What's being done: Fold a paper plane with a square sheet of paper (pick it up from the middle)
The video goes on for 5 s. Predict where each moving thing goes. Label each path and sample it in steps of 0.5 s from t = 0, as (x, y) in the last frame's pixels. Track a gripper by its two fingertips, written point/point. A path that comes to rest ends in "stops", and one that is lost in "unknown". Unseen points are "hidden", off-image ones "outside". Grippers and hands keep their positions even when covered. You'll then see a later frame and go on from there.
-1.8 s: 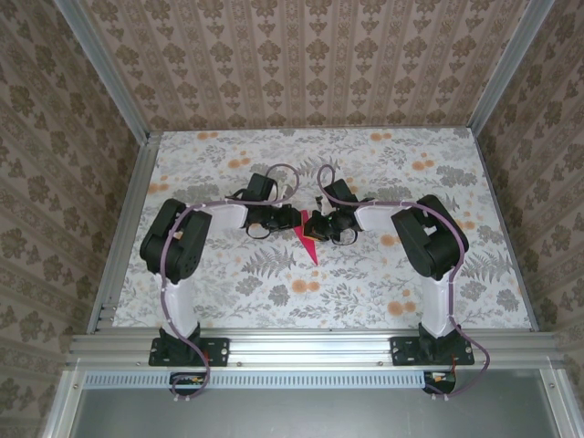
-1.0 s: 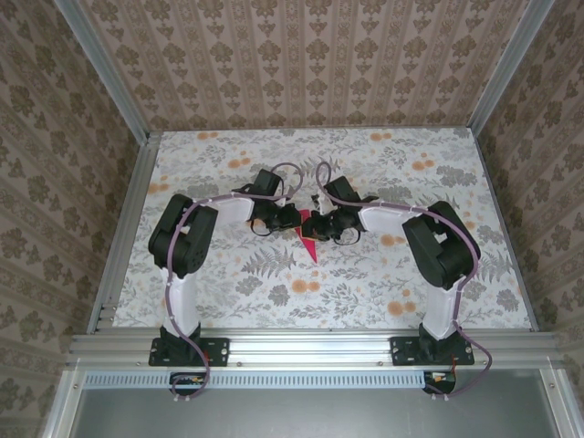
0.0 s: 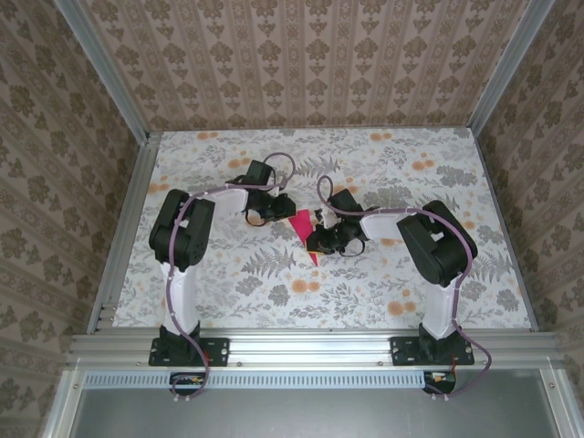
robot's left gripper: (291, 216)/(295, 215) (290, 214)/(293, 213) (286, 201)/(290, 200) (312, 224)/(314, 224) (308, 227)/(311, 227) (298, 221)/(301, 220) (291, 210)/(294, 209) (265, 196)/(275, 193) (279, 216)/(298, 211) (295, 238)/(310, 233) (304, 233)/(304, 233)
robot's right gripper: (307, 252)/(309, 252) (307, 252)/(309, 253) (308, 252)/(310, 253) (308, 252)/(310, 253) (308, 253)/(310, 253) (308, 253)/(310, 254) (309, 253)/(311, 254) (307, 244)/(316, 246) (341, 210)/(359, 215) (351, 220)/(371, 226) (350, 219)/(370, 226)

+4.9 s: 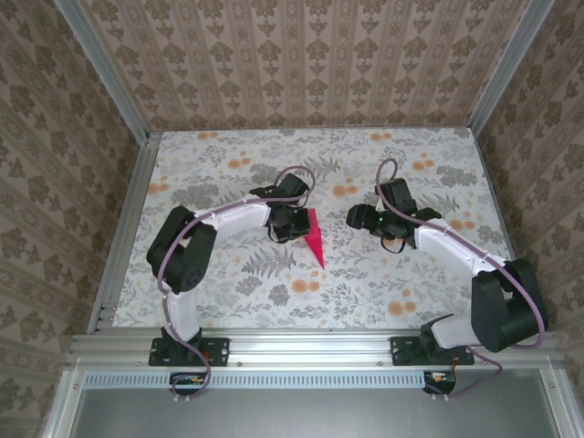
pink paper plane: (312, 232) (328, 220) (323, 225) (318, 230) (318, 231) (317, 231) (316, 232) (311, 231) (308, 230) (307, 221) (306, 212)
robot's left gripper: (303, 234)/(303, 234) (315, 217)/(316, 217) (311, 228)/(312, 228) (305, 233)/(305, 233) (304, 233)/(305, 233) (304, 233)/(305, 233) (299, 235)/(304, 233) (237, 220)/(251, 210) (209, 238)/(228, 222) (205, 241)/(228, 224) (204, 243)/(228, 226)
robot's right gripper: (351, 219)/(371, 226) (345, 222)/(361, 228) (337, 230)/(352, 234) (319, 241)/(334, 243) (313, 245)/(327, 246) (310, 246)/(321, 246) (318, 244)/(319, 243) (311, 240)/(313, 240) (309, 244)/(313, 243) (304, 225)/(306, 225) (306, 215)/(310, 215)

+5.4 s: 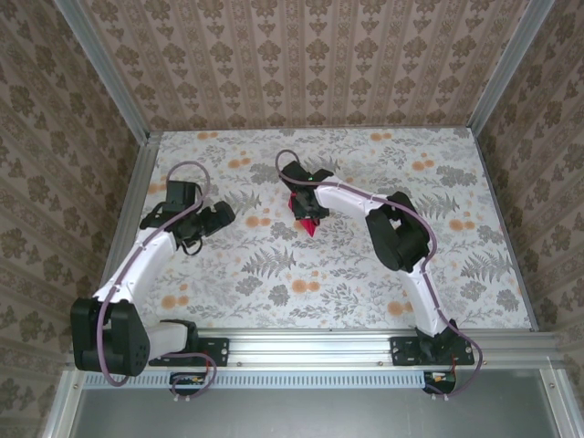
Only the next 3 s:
robot's left gripper: (202, 232)/(227, 216) (184, 216)/(214, 202) (169, 220)/(200, 210) (170, 213)/(202, 210) (174, 208)/(205, 207) stops
robot's right gripper: (304, 214)/(315, 213) (334, 174)/(366, 176) (409, 199)/(443, 208) (399, 202)/(432, 206) (394, 203)/(426, 205) stops

